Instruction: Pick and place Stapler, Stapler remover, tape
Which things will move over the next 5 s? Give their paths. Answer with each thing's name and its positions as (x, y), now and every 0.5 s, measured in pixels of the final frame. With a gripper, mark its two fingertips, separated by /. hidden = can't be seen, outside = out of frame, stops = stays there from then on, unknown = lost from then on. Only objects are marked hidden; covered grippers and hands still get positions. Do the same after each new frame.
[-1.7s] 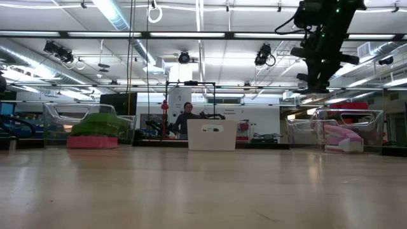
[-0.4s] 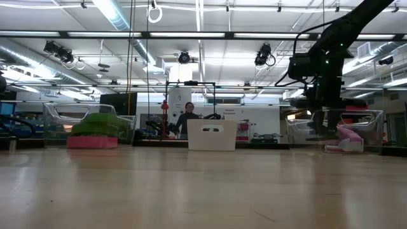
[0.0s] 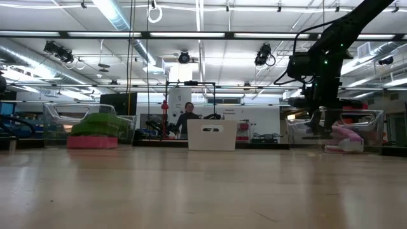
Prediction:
robot's right gripper: (316, 132)/(324, 133) (313, 132)/(326, 133) (309, 132)/(327, 133) (298, 110)/(310, 114) (262, 77)/(266, 81) (253, 55)/(253, 55) (251, 34)/(251, 34) (285, 53)/(285, 53) (322, 79)/(322, 79) (312, 75)/(312, 75) (318, 62)/(318, 62)

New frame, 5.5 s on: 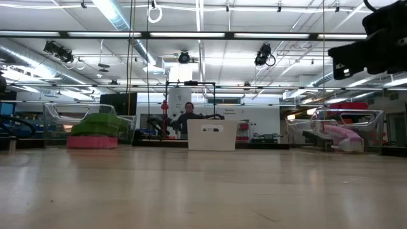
robot's right gripper: (330, 52)/(330, 52) (337, 44)/(337, 44) stops

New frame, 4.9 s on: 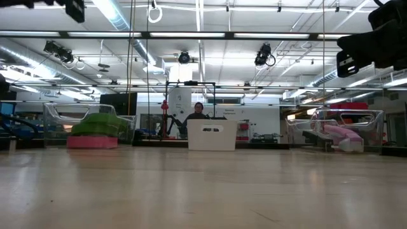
robot's left gripper: outside (101, 12)/(99, 10) (105, 32)/(103, 30) (104, 49)/(103, 47) (103, 56)/(102, 54) stops

